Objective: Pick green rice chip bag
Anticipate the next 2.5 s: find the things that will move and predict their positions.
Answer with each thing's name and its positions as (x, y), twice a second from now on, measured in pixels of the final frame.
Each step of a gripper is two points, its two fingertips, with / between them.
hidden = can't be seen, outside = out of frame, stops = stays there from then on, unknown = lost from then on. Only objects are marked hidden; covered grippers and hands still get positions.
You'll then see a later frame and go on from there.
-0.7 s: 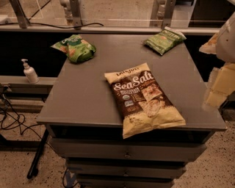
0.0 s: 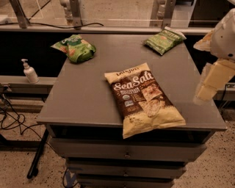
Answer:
robot gripper: (198, 102)/(194, 47) (177, 86)/(181, 38) (162, 72)/(171, 30) (164, 72)/(173, 28) (178, 72)/(183, 23) (190, 70)/(191, 19)

